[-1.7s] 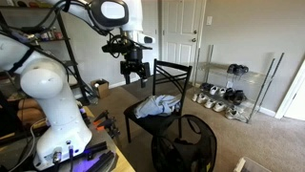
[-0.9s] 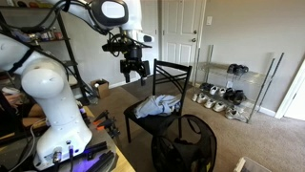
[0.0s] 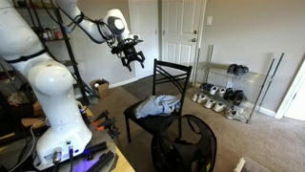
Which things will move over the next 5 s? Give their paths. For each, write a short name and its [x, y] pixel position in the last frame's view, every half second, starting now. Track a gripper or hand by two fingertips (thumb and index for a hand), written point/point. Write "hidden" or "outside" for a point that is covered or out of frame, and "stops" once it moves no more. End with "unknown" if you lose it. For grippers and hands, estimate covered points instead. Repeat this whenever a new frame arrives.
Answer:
operator's hand: [29, 95]/[31, 97] [28, 95]/[33, 97] [25, 95]/[30, 97] [21, 96]/[26, 98] [19, 96]/[24, 98] [23, 100]/[28, 103] [24, 102]/[29, 104] [20, 95]/[25, 97] [20, 96]/[25, 97] stops
gripper: [143, 68]/[132, 71] [151, 70]/[140, 73] [151, 70]/[140, 73] [150, 70]/[140, 73] [152, 77]/[141, 79] [154, 84]/[145, 85] [156, 90]/[147, 89] [156, 92]/[148, 91] [157, 92]/[149, 91] [163, 98]/[154, 97] [160, 100]/[151, 100]

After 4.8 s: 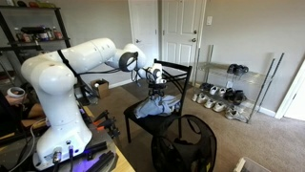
light blue shirt: [158, 106] [158, 106] [158, 107] [158, 107] [160, 106] [163, 107] [165, 106] [166, 107] [165, 108] [166, 110] [167, 112]
operator's hand: [19, 97]/[25, 97] [16, 98]/[22, 99] [14, 99]/[20, 101] [12, 98]/[19, 101] outside outside outside outside outside outside outside
gripper: [161, 101]/[152, 100] [159, 100]/[150, 99] [156, 105]/[148, 104] [155, 106]/[151, 105] [156, 105]/[155, 105] [166, 103]/[166, 103] [170, 101]/[169, 101] [173, 102]/[172, 102] [171, 103]/[170, 103] [170, 102]/[170, 102] [174, 98]/[173, 98]

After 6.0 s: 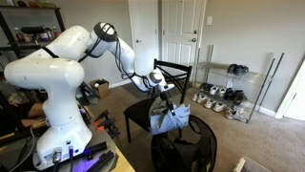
light blue shirt: [169, 118] [170, 119] [171, 120] [172, 122] [172, 124] [171, 126] [171, 125] [171, 124] stops
gripper: [175, 116]/[174, 116] [174, 124]/[174, 124] [176, 128]/[176, 128] [184, 130]/[184, 130] [185, 137]/[185, 136] [182, 142]/[182, 141] [183, 141]/[182, 139] [185, 137]/[181, 133] [182, 123]/[178, 119] [169, 107]/[163, 106] [165, 106]/[158, 108]

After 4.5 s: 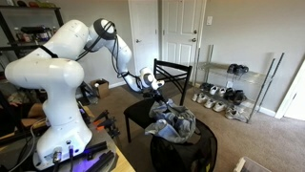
gripper: [168, 106]/[162, 106] [166, 106]/[158, 108] [166, 108]/[158, 111] [165, 109]/[156, 111] [164, 112]/[157, 113] [163, 114]/[160, 114] [167, 112]/[166, 112] [174, 113]/[173, 113] [174, 113]/[173, 113] [182, 104]/[182, 104] [189, 110]/[189, 109]

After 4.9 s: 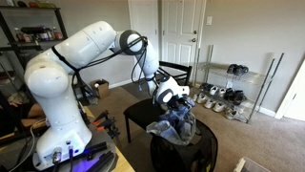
gripper: [189, 108]/[188, 107] [185, 123]/[184, 123] [172, 126]/[172, 126] [165, 121]/[164, 121] [167, 124]/[164, 124] [169, 122]/[164, 122] [172, 116]/[164, 116] [169, 112]/[161, 113] [165, 105]/[157, 105] [170, 104]/[162, 105] [177, 108]/[169, 109]

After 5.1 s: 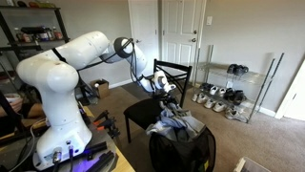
operator's hand: [14, 99]/[21, 102] [22, 107]/[29, 110] [25, 113]/[32, 115] [16, 112]/[23, 115] [6, 111]/[11, 114] [2, 123]/[7, 126] outside outside outside outside outside
gripper: [178, 109]/[170, 109] [181, 108]/[173, 110] [182, 110]/[175, 112] [183, 112]/[175, 113] [183, 111]/[175, 112] [187, 118]/[180, 116] [188, 123]/[183, 119] [185, 122]/[184, 120] [187, 122]/[187, 122] [186, 123]/[186, 123] [182, 121]/[182, 120]

